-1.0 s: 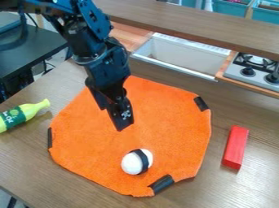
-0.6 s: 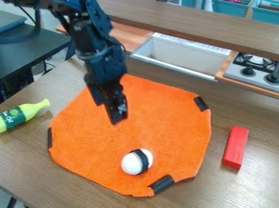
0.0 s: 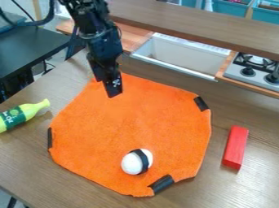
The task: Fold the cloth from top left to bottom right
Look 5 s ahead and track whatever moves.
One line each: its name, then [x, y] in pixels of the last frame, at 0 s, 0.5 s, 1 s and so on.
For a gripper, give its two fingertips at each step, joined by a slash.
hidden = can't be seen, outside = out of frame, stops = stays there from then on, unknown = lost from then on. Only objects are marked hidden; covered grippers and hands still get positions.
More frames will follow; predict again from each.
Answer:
white sushi toy with black band: [137, 162] [137, 162] [137, 162] [137, 162] [137, 162] [136, 161] [135, 159] [135, 158] stops
black robot gripper: [115, 95]/[100, 80] [117, 85]/[102, 71] [116, 78]/[102, 66] [114, 79]/[100, 66] [113, 79]/[99, 67] [112, 80]/[100, 70] [111, 81]/[103, 75] [111, 83]/[106, 79] [113, 83]/[109, 80] [124, 96]/[120, 93] [130, 117]/[126, 113]

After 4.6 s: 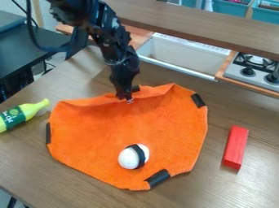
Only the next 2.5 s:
orange cloth: [127, 133] [129, 138] [132, 143] [136, 147] [139, 151] [142, 154]
black robot gripper: [128, 100]/[123, 97] [131, 122]/[127, 117] [136, 142]/[132, 137] [143, 160]/[138, 154] [150, 179]/[144, 172] [156, 193]/[149, 186]

